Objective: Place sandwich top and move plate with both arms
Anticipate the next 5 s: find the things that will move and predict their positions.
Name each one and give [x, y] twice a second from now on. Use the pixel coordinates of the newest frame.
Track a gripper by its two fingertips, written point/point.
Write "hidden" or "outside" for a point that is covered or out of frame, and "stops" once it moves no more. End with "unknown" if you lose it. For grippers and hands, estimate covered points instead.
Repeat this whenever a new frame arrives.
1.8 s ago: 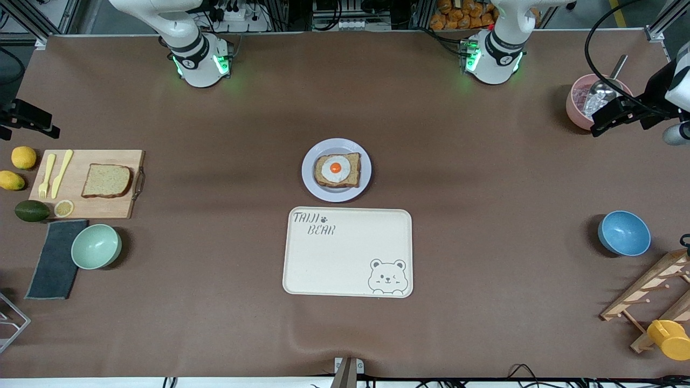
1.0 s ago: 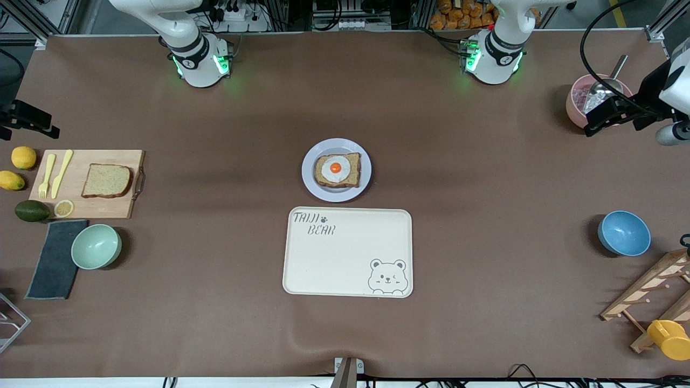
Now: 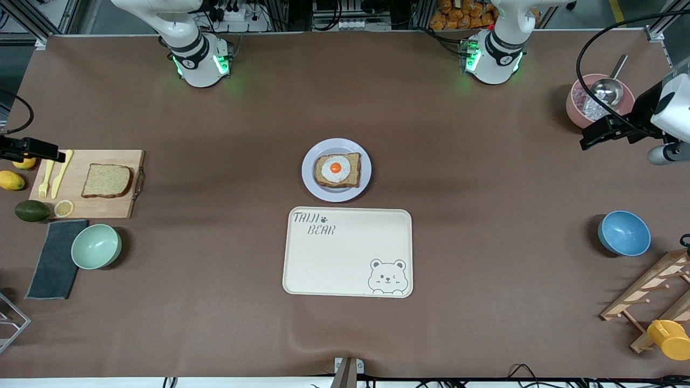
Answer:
robot's right gripper: [24, 158]/[63, 158] [32, 165]/[65, 166] [46, 169]/[74, 169] [53, 175]/[79, 175] [65, 175]/[87, 174] [73, 181]/[92, 180] [75, 182]/[93, 181] [83, 182]/[98, 181] [89, 183]/[95, 182] stops

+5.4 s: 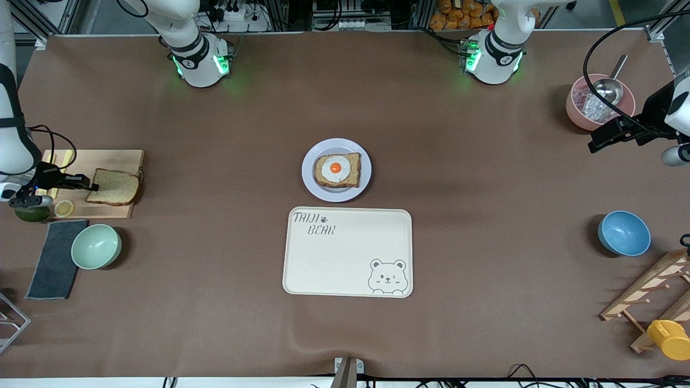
plain bread slice: [113, 188] [115, 188] [122, 191] [159, 192] [199, 192] [242, 187] [286, 181] [318, 170] [335, 164] [340, 163] [343, 163]
robot's right gripper: [95, 188]/[96, 187] [87, 186]/[88, 186] [102, 192]/[103, 192] [134, 197]/[135, 197] [175, 196]/[176, 195] [230, 187]/[231, 186] [264, 183]/[266, 182] [301, 171]/[303, 170] [316, 164]/[317, 164] [322, 164]/[323, 164] [322, 164]/[326, 164]

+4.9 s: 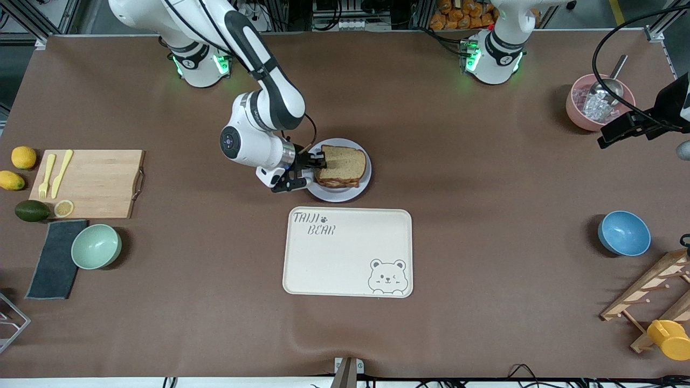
robot's left gripper: [602, 145]/[645, 136] [601, 145]/[644, 136] [599, 144]/[642, 136] [591, 145]/[633, 138] [565, 153]/[601, 148] [537, 167]/[568, 163] [526, 168]/[555, 165] [495, 167]/[520, 170] [468, 164]/[485, 174] [449, 168]/[457, 177] [413, 172]/[418, 179]
robot's right gripper: [323, 164]/[325, 164] [316, 164]/[331, 162] [300, 169]/[318, 167] [256, 181]/[275, 180] [201, 186]/[223, 187] [143, 198]/[172, 199] [87, 195]/[121, 190] [32, 166]/[76, 157] [5, 136]/[54, 127] outside/[49, 125] outside/[46, 123]

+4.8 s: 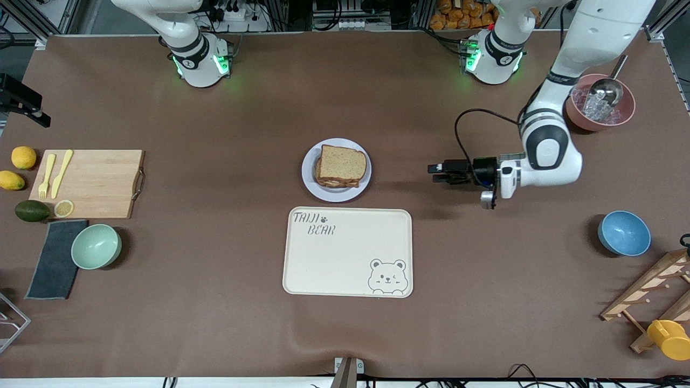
robot's left gripper: [429, 170]/[434, 178] [399, 173]/[403, 180] [392, 172]/[395, 179] [382, 173]/[384, 179] [374, 173]/[376, 178] [371, 174]/[374, 178] [370, 174]/[373, 178] [364, 173]/[367, 176] stops

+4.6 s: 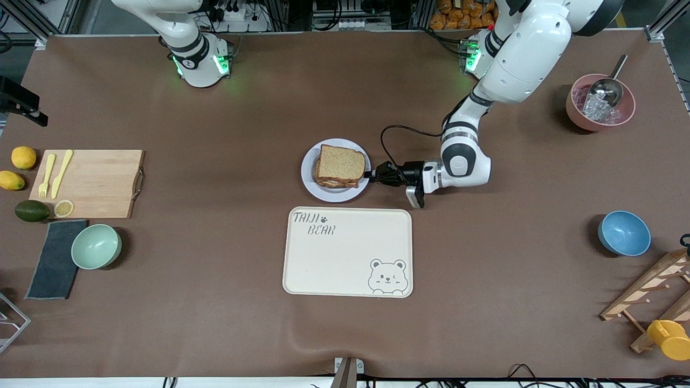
plain bread slice: [341, 163] [337, 168] [333, 173] [329, 178] [336, 198] [348, 218] [357, 230] [362, 234] [366, 239] stops
round white plate: [335, 170] [332, 175] [328, 180] [325, 185] [331, 205] [343, 225] [353, 236] [358, 240] stops
bread slice with fried egg: [336, 170] [333, 175] [329, 180] [326, 185] [333, 205] [345, 225] [354, 236] [359, 240] [364, 243] stops
robot's left gripper: [365, 175]/[365, 176] [362, 179]/[363, 179] [358, 183]/[358, 183] [357, 186]/[357, 186] [362, 201]/[362, 202] [382, 223]/[382, 223] [393, 239]/[393, 240] [398, 243]/[398, 243] [396, 241]/[396, 241] [393, 240]/[394, 240] [395, 237]/[399, 243]

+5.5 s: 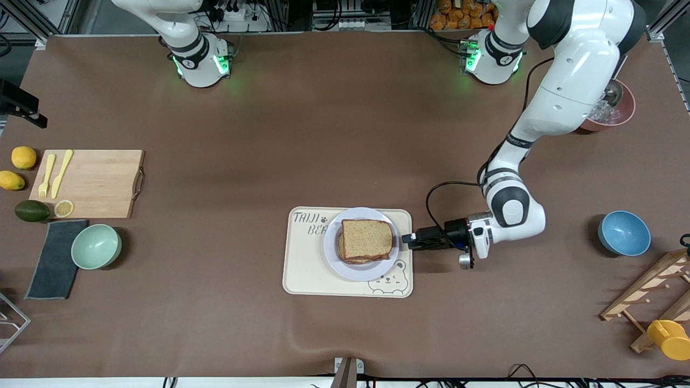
robot's left gripper: [403, 240]/[408, 246] [417, 236]/[430, 240] [466, 233]/[490, 237] [528, 223]/[562, 231] [554, 210]/[594, 213] [583, 190]/[630, 190] [596, 169]/[645, 166] [615, 134]/[662, 129] [601, 128]/[647, 124] [604, 129]/[651, 125] [607, 129]/[654, 124]

